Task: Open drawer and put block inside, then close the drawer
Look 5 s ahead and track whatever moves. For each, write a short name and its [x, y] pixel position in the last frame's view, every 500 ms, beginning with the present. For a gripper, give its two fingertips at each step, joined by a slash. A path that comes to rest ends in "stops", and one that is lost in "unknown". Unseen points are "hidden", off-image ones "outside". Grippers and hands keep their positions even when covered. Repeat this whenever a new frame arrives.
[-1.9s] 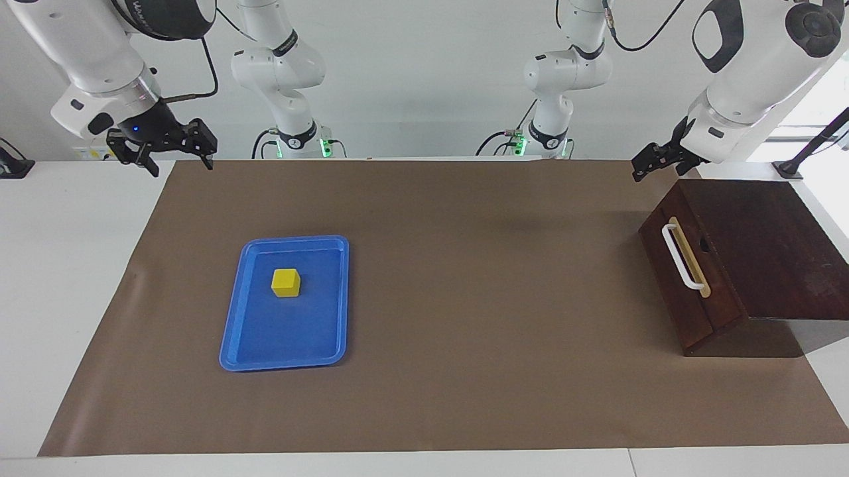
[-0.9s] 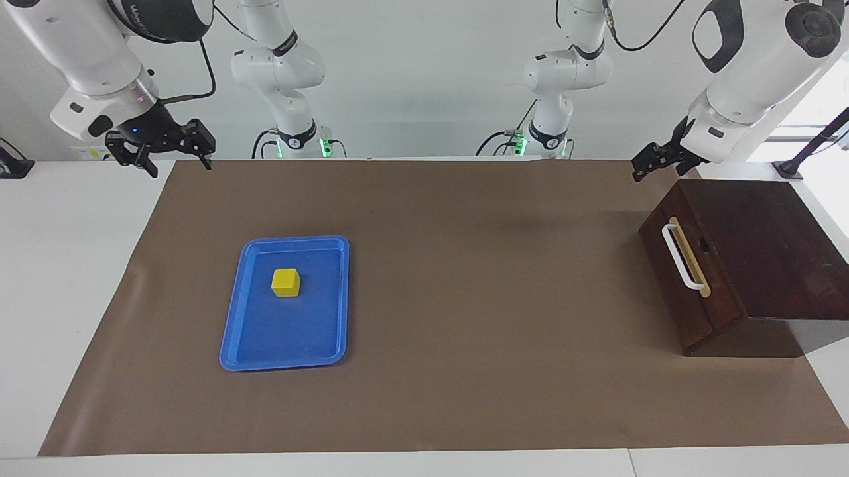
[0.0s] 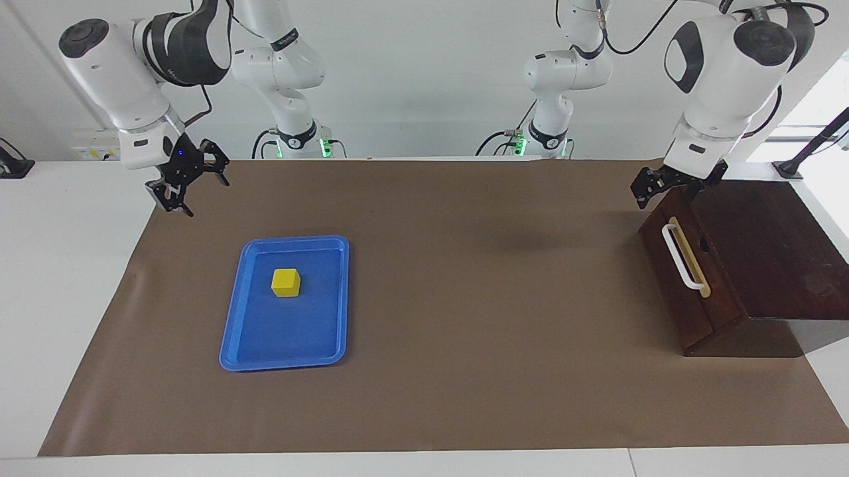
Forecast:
yellow block: [285, 282] [285, 282] [285, 282] [285, 282] [285, 282] [285, 282] [285, 282] [291, 279] [324, 265] [357, 251] [396, 237]
wooden drawer with white handle: [719, 260] [719, 260] [719, 260] [717, 260] [698, 261] [673, 262] stops
robot's left gripper: [643, 205]/[687, 198] [649, 246]/[695, 239] [651, 263]/[696, 257] [638, 268]/[680, 262] [617, 274]/[659, 267] [592, 275]/[632, 268] [585, 274]/[626, 267] [589, 273]/[629, 265] [595, 266]/[636, 255] [600, 250]/[635, 231] [606, 241]/[626, 213]
robot's right gripper: [192, 215]/[225, 187] [227, 245]/[246, 213] [252, 271]/[266, 239] [265, 292]/[275, 260] [273, 294]/[280, 263] [275, 295]/[282, 264] [277, 295]/[283, 265] [282, 291]/[286, 272] [282, 292]/[285, 273] [324, 270]/[326, 250] [400, 247]/[399, 226]

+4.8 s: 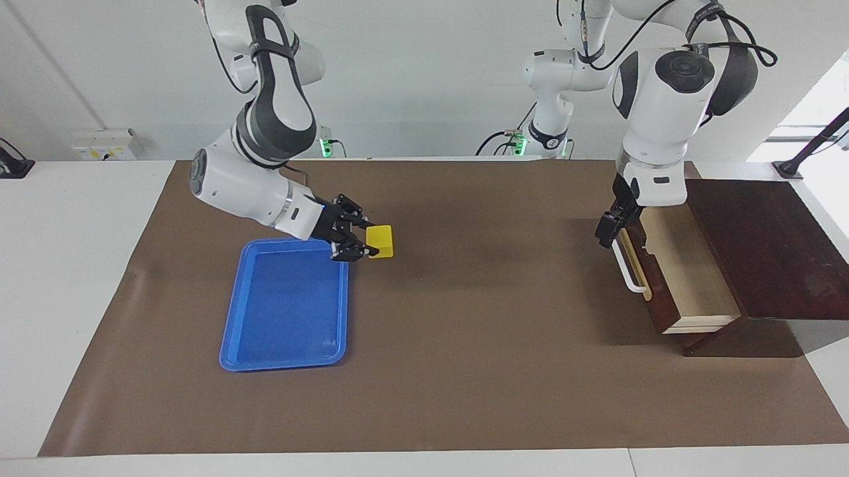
yellow block: [379, 241] [431, 228] [472, 218] [480, 216] [482, 215] [482, 215] [483, 215] [483, 215] [549, 212] [651, 213] [676, 230]
robot's left gripper: [607, 244]/[632, 219] [582, 232]/[592, 201] [531, 237]/[529, 203] [516, 244]/[511, 211] [502, 241]/[499, 208] [494, 238]/[493, 205] [492, 232]/[491, 213] [492, 232]/[491, 213] [540, 235]/[537, 215] [674, 227]/[666, 207] [688, 248]/[679, 228]
robot's right gripper: [377, 252]/[376, 232] [440, 234]/[439, 214] [474, 227]/[473, 207] [477, 225]/[476, 205] [478, 224]/[477, 204] [479, 224]/[478, 204] [479, 224]/[478, 204] [479, 225]/[478, 202] [475, 230]/[474, 196] [441, 238]/[442, 200] [362, 257]/[372, 216]

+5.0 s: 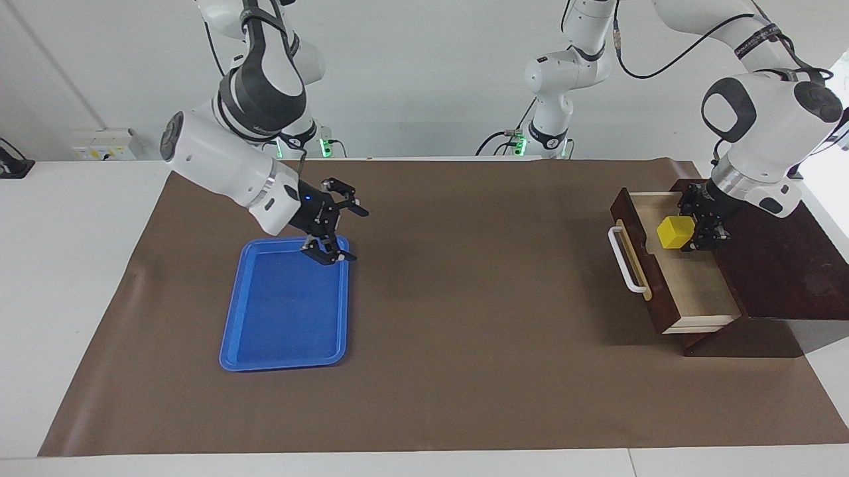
yellow block: [675, 232] [662, 234] [658, 235] [657, 236] [657, 236] hidden hidden hidden hidden hidden hidden
wooden drawer with white handle: [666, 262] [666, 262] [666, 262] [666, 262] [666, 262] [700, 260] [717, 260] stops
robot's left gripper: [687, 248]/[679, 229] [670, 250]/[663, 231] [673, 250]/[662, 220] [637, 249]/[627, 215] [630, 259]/[621, 225] [685, 259]/[669, 226] [703, 255]/[689, 222] [676, 220]/[682, 188] [633, 203]/[664, 185] [628, 202]/[667, 192] [626, 195]/[666, 188]
robot's right gripper: [354, 258]/[366, 217] [287, 253]/[312, 214] [236, 216]/[274, 185] [179, 187]/[227, 171] [162, 177]/[211, 175] stops

